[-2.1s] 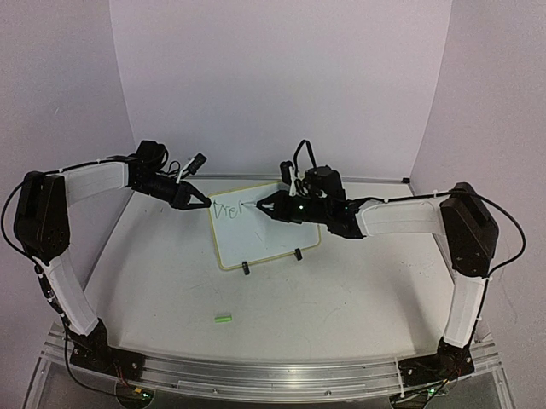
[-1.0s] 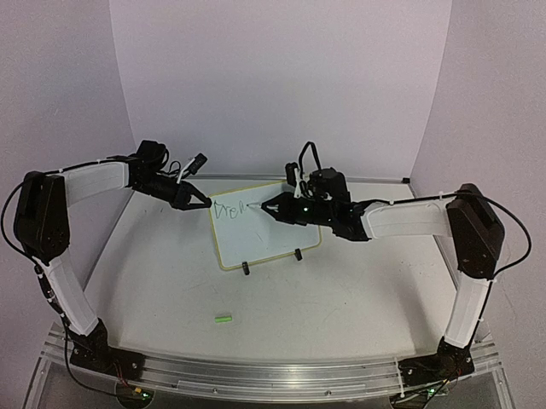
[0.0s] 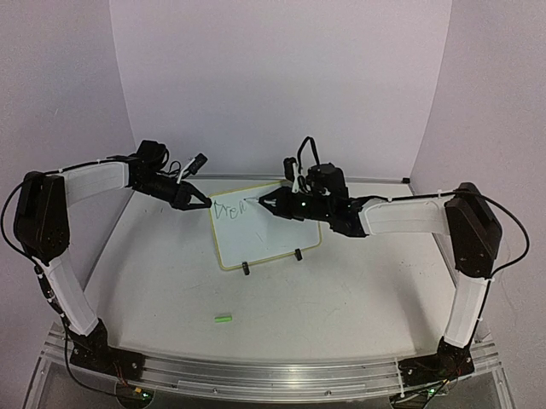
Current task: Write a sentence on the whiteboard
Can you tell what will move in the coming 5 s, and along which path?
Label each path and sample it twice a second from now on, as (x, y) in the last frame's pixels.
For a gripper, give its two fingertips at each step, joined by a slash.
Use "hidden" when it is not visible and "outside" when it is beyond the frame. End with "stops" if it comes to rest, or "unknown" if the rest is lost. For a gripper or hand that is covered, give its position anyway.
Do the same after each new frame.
white marker pen: (260, 200) (262, 210) (262, 207) (264, 203) (267, 208) (267, 205) (267, 201) (271, 200) (273, 206) (276, 201) (280, 198)
right gripper: (259, 198)/(258, 203) (261, 208)/(260, 213) (261, 205)/(260, 210) (264, 200)/(263, 205) (267, 206)/(265, 211) (267, 203)/(265, 207) (266, 199)/(265, 203) (270, 197)/(269, 201) (273, 204)/(272, 208) (276, 198)/(275, 203) (280, 196)/(278, 201)

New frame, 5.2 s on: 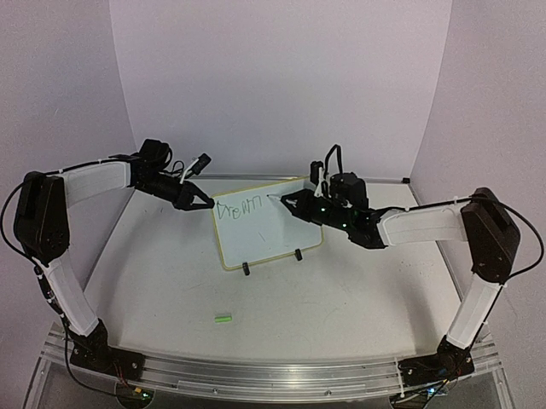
white marker pen: (282, 199) (278, 199) (278, 202) (282, 208) (285, 209) (288, 206) (291, 203) (293, 199) (295, 195) (297, 190) (295, 196)
right gripper: (282, 196)/(280, 201) (278, 197)/(277, 202) (278, 200)/(276, 205) (281, 205)/(279, 210) (284, 207)/(283, 212) (287, 203)/(286, 208) (290, 200)/(289, 205) (292, 196)/(292, 201) (294, 192)/(293, 196) (296, 187)/(295, 192) (294, 193)/(293, 198)

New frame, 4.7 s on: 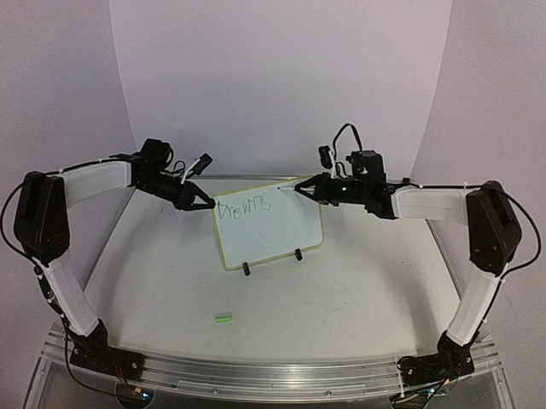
white marker pen: (296, 188) (294, 201) (292, 206) (292, 203) (292, 207) (292, 207) (295, 201) stops
right gripper: (295, 186)/(294, 190) (292, 199)/(292, 203) (291, 203)/(291, 208) (291, 200)/(290, 205) (291, 204)/(290, 209) (291, 204)/(290, 209) (295, 199)/(294, 203) stops

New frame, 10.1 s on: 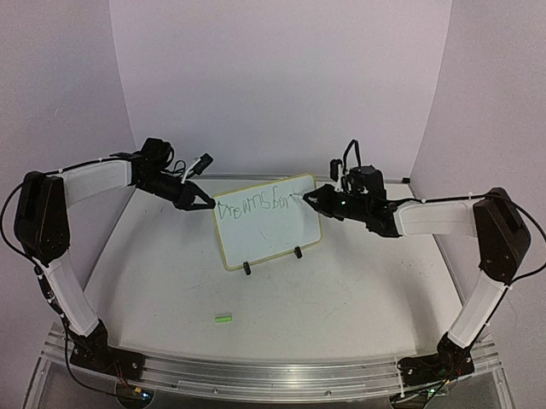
white marker pen: (305, 198) (306, 207) (309, 203) (313, 197) (316, 199) (314, 197) (311, 197) (312, 199) (313, 200) (312, 195) (309, 192)
right gripper: (304, 195)/(302, 199) (306, 204)/(305, 209) (308, 200)/(307, 205) (313, 194)/(312, 200) (315, 196)/(314, 201) (313, 194)/(312, 199) (310, 194)/(309, 199) (310, 196)/(309, 201) (311, 197)/(310, 203) (310, 192)/(309, 197) (308, 189)/(307, 194)

